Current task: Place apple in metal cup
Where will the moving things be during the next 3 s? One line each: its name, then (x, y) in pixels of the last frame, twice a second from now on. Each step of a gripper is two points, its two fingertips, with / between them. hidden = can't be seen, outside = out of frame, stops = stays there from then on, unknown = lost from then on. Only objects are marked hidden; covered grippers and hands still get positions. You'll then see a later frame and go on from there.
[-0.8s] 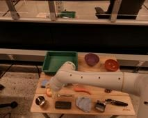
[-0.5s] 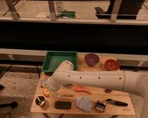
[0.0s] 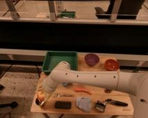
red-yellow apple: (41, 95) (37, 98) (35, 99) (35, 99) stops
robot's right gripper: (41, 95)/(40, 94) (35, 98)/(34, 97) (33, 100)/(32, 99) (34, 98)/(33, 98) (34, 98)/(33, 97) (37, 102)/(30, 95) (41, 104)/(28, 91)

